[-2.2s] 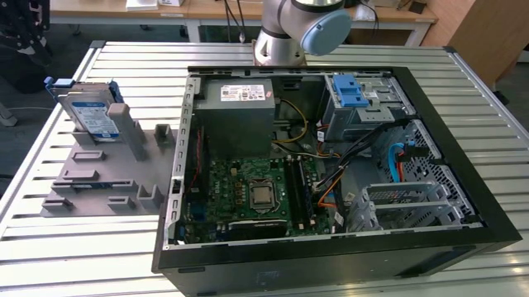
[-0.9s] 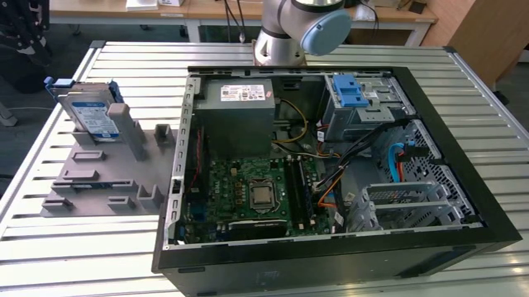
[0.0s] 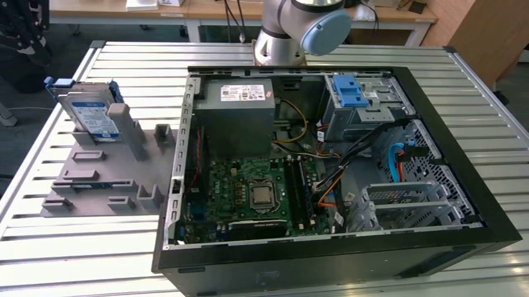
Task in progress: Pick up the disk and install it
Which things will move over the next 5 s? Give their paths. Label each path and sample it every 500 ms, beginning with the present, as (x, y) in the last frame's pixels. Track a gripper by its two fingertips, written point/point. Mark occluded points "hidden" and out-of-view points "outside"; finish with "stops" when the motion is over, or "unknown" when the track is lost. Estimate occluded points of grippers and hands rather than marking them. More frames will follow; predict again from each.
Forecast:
gripper: (46, 65)/(45, 65) (46, 65)/(45, 65) (50, 61)/(41, 68) (53, 58)/(37, 71) (55, 55)/(33, 72) (54, 54)/(34, 72) (54, 55)/(35, 73) stops

